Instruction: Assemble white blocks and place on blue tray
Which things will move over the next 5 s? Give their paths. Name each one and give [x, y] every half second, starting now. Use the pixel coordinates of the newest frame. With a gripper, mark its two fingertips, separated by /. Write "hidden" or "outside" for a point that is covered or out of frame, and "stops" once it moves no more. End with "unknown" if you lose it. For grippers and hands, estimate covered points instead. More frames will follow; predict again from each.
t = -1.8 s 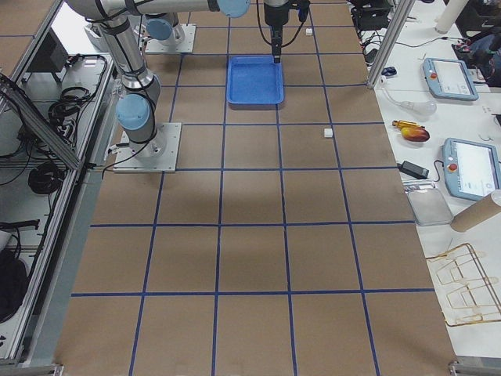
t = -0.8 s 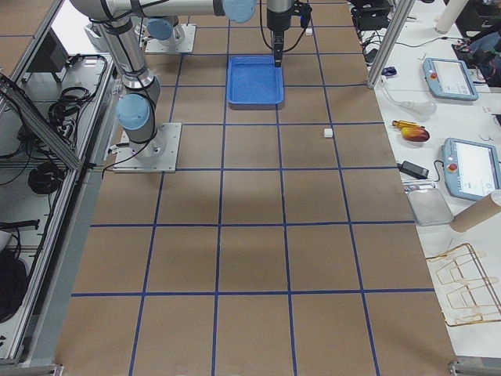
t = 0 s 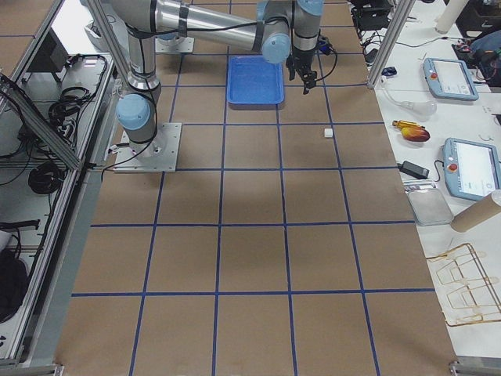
small white block: hidden hidden [309, 32] [309, 32] [309, 32] [304, 35] [291, 42] [280, 50] [271, 60] [262, 71] hidden
robot's left gripper: [304, 5]/[304, 14] [310, 18]/[310, 28] [310, 25]/[310, 34] [309, 30]/[309, 38] [309, 33]/[309, 36] [308, 31]/[308, 34] [295, 38]/[295, 42] [279, 50]/[279, 54] [267, 63]/[267, 67] [260, 72]/[260, 77] [257, 76]/[257, 80]
robot's right gripper: [292, 82]/[306, 94] [303, 103]/[322, 111] [316, 117]/[336, 121] [319, 127]/[340, 129] [319, 130]/[339, 131] [318, 128]/[338, 129] [317, 132]/[337, 133] [319, 134]/[335, 135] [323, 133]/[331, 134] [317, 113]/[325, 113] [289, 89]/[297, 89]

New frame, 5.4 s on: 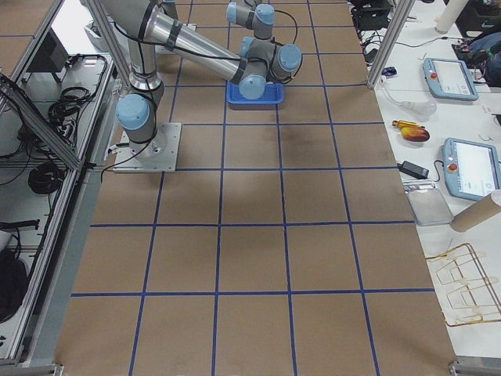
robot's left gripper: [256, 77]/[257, 83] [259, 73]/[260, 80] [263, 69]/[263, 72] [261, 72]/[261, 73] stops
robot's right gripper: [266, 82]/[273, 82] [251, 86]/[258, 86] [249, 90]/[256, 90] [252, 90]/[259, 90] [251, 87]/[258, 87] [254, 86]/[261, 86] [254, 86]/[261, 86] [253, 85]/[260, 86] [253, 85]/[260, 85] [252, 85]/[259, 85] [248, 82]/[266, 85]

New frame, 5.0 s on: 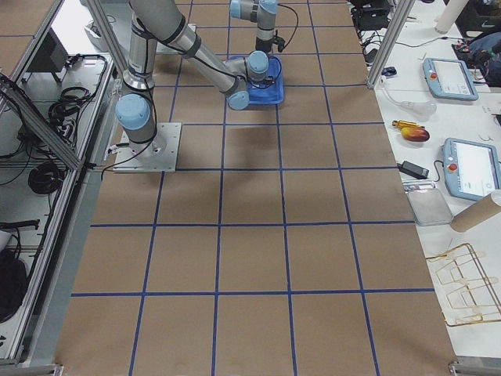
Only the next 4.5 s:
robot's left gripper: [260, 76]/[260, 77] [260, 76]/[260, 77] [257, 76]/[257, 76] [256, 77]/[256, 77] [256, 78]/[256, 79] [256, 78]/[256, 78] [262, 69]/[262, 70] [271, 37]/[271, 41] outside/[273, 9] outside
robot's right gripper: [248, 83]/[265, 85] [257, 74]/[274, 78] [256, 68]/[272, 77] [260, 59]/[273, 72] [270, 53]/[277, 67] [269, 44]/[275, 58] [271, 43]/[277, 57] stops

